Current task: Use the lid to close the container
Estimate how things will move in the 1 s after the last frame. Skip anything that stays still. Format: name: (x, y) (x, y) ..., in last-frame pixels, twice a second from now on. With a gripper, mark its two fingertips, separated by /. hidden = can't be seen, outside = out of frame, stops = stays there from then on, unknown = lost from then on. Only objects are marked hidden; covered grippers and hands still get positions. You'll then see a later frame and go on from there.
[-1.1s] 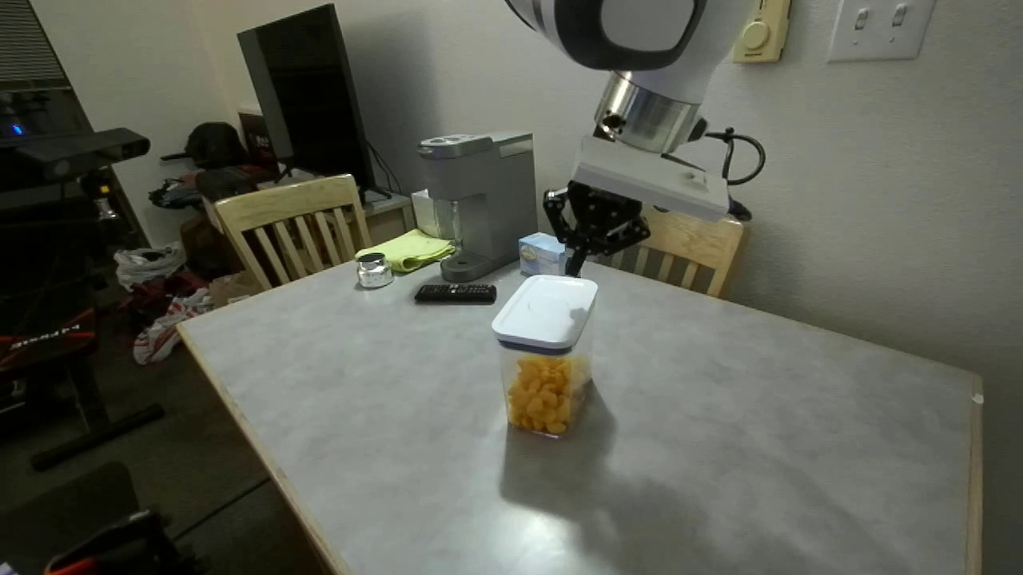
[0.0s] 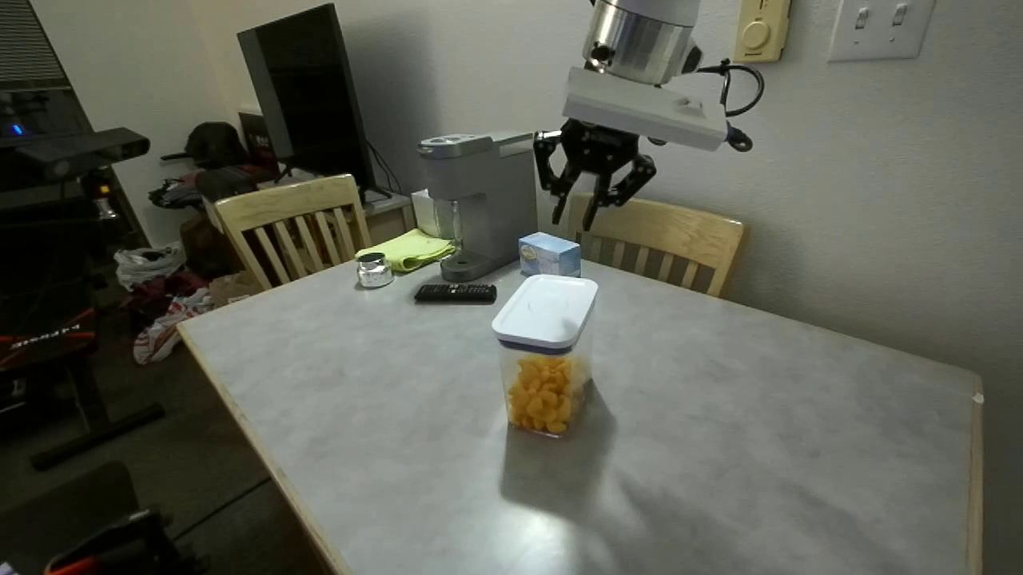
gripper: (586, 231)/(559, 225) (592, 232)/(553, 224) (619, 224)/(550, 211)

